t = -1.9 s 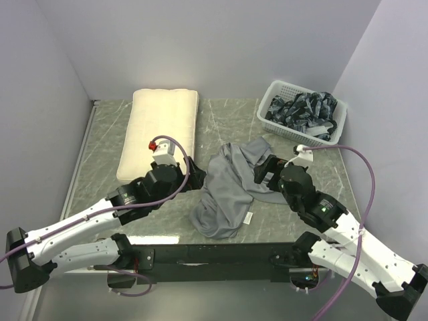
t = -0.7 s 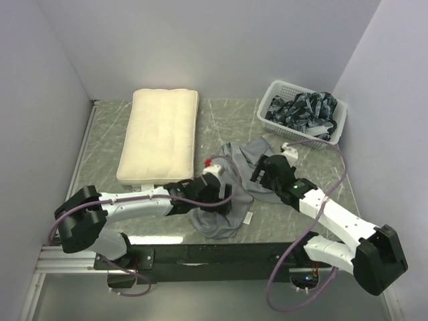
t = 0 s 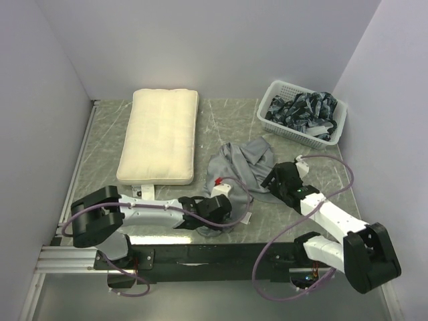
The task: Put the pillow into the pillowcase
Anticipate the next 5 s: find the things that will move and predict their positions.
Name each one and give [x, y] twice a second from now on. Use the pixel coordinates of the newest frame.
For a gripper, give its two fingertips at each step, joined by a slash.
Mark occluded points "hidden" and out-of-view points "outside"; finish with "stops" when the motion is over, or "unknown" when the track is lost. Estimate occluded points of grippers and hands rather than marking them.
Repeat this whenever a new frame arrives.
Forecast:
grey pillowcase: [235, 186] [226, 165] [229, 124] [233, 166] [233, 167] [233, 167] [233, 167] [228, 164] [190, 150] [180, 150] [181, 153]
robot's left gripper: [222, 222]/[222, 222] [183, 136]/[183, 136] [130, 89]/[130, 89] [150, 146]/[166, 136] [183, 185]/[201, 186] [207, 170]/[222, 171] [211, 173]/[222, 172] [203, 149]/[203, 149] [130, 81]/[130, 81] [126, 71]/[126, 71] [127, 83]/[127, 83]
robot's right gripper: [264, 182]/[278, 192] [277, 151]/[277, 151] [331, 117]/[331, 117] [302, 166]/[302, 166] [296, 169]/[296, 170] [294, 169]/[295, 170] [294, 169]/[294, 169] [295, 169]/[295, 170] [302, 145]/[302, 146] [287, 142]/[292, 147] [257, 181]/[265, 186]

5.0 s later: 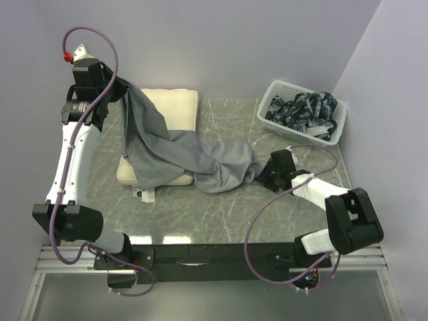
grey pillowcase: [181, 153] [183, 153] [201, 130] [208, 142] [207, 153] [207, 153] [225, 141] [218, 114] [225, 148] [223, 167] [223, 173]
robot's left gripper: [127, 82]/[127, 82] [121, 85]/[121, 85] [101, 82]/[101, 82] [107, 88]/[119, 75] [112, 147]/[128, 129] [137, 172]/[148, 160] [135, 126]/[135, 126] [118, 55]/[118, 55] [164, 128]/[164, 128] [160, 181]/[160, 181] [140, 175]/[141, 174]
robot's right gripper: [257, 180]/[264, 185] [268, 169]/[268, 169] [337, 105]/[337, 105] [336, 102]/[336, 102] [314, 130]/[314, 130] [307, 133]/[307, 133] [316, 116]/[316, 116] [350, 65]/[350, 65] [343, 128]/[345, 134] [286, 156]/[295, 166] [262, 155]/[275, 163]

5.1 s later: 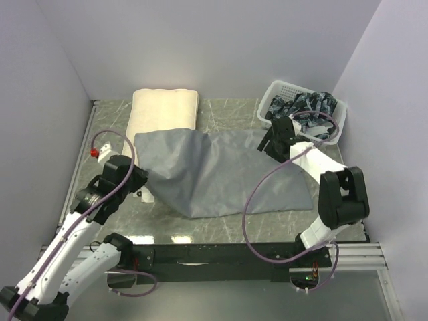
cream pillow: [160, 137] [160, 137] [160, 137] [160, 137] [160, 137] [158, 138] [149, 140] [125, 148] stops
grey pillowcase: [223, 174] [225, 174] [223, 174] [223, 175] [226, 178] [229, 182] [229, 183] [225, 185] stops
robot's left gripper: [145, 174]/[147, 172] [143, 180]/[161, 166] [126, 145]/[142, 128] [127, 129]/[143, 114] [127, 129]/[144, 118] [130, 134]/[145, 125] [116, 140]/[116, 140] [94, 141]/[94, 141] [96, 145]/[96, 145] [99, 144]/[99, 144] [100, 145]/[100, 145]
robot's right gripper: [261, 150]/[275, 158] [230, 149]/[246, 153] [216, 137]/[232, 140] [234, 134]/[244, 139] [244, 142]/[244, 142] [261, 161]/[261, 161] [261, 153]/[261, 153] [250, 166]/[250, 166] [293, 165]/[293, 165] [257, 165]/[268, 172] [261, 167]/[268, 174]

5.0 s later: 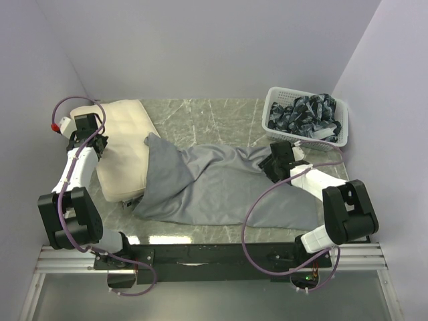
cream pillow: [128, 148] [129, 148] [132, 150] [136, 151] [136, 151] [135, 149] [132, 145] [127, 136] [129, 136] [130, 141] [130, 142]
grey pillowcase: [226, 185] [231, 186] [263, 190] [263, 190] [263, 190] [265, 190] [266, 191] [266, 190] [266, 189] [265, 188] [261, 185]
robot's left gripper: [100, 145]/[100, 145] [100, 145]/[100, 145] [106, 149]/[106, 149] [103, 147]/[117, 128] [142, 173]/[163, 163] [154, 181]/[177, 178] [157, 169]/[157, 169] [151, 154]/[151, 154] [144, 144]/[144, 144] [142, 150]/[142, 150] [143, 153]/[143, 153]
robot's right gripper: [261, 166]/[268, 174] [277, 172]/[277, 172] [308, 163]/[312, 169] [223, 152]/[237, 155] [190, 170]/[198, 170] [210, 179]/[210, 179] [215, 184]/[215, 184] [190, 164]/[196, 164] [187, 156]/[199, 154] [197, 143]/[197, 143] [195, 132]/[205, 134]

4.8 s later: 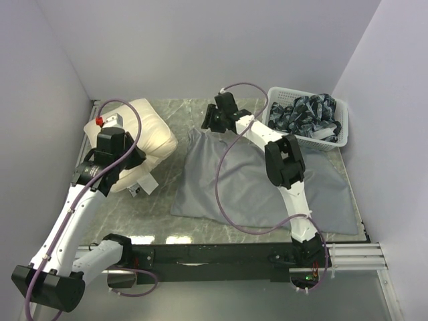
cream pillow: [130, 143] [129, 140] [129, 139] [132, 143] [132, 144] [133, 146] [134, 147] [136, 149] stops
robot's left gripper: [143, 153]/[143, 153] [139, 148]/[139, 148] [140, 142]/[140, 142] [149, 157]/[149, 157] [150, 161]/[150, 161] [151, 164]/[151, 164] [154, 170]/[154, 170] [161, 184]/[177, 178] [180, 187]/[196, 186] [188, 187]/[202, 188] [206, 188]/[206, 188]
robot's right gripper: [201, 128]/[210, 130] [183, 154]/[190, 154] [192, 168]/[193, 168] [197, 168]/[200, 168] [191, 170]/[196, 170] [201, 175]/[201, 175] [216, 179]/[218, 179] [215, 182]/[216, 182] [213, 178]/[214, 178] stops

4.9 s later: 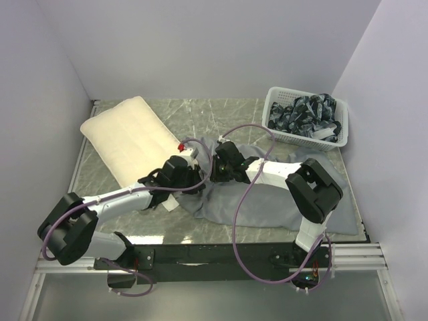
robot's left gripper: [204, 186]/[205, 186] [207, 208]/[207, 208] [208, 208]/[208, 208] [208, 208]/[208, 208] [207, 206]/[207, 206] [203, 209]/[204, 209] [202, 210]/[204, 211] [205, 210]/[207, 210] [207, 210]/[213, 212] [207, 210]/[214, 212] [198, 201]/[204, 201]
robot's right gripper: [211, 179]/[213, 179] [206, 173]/[219, 173] [204, 184]/[212, 183] [201, 176]/[212, 174] [206, 178]/[211, 178] [217, 175]/[221, 175] [210, 174]/[218, 174] [206, 184]/[219, 182] [208, 185]/[218, 184] [219, 191]/[221, 191] [221, 191]/[221, 191]

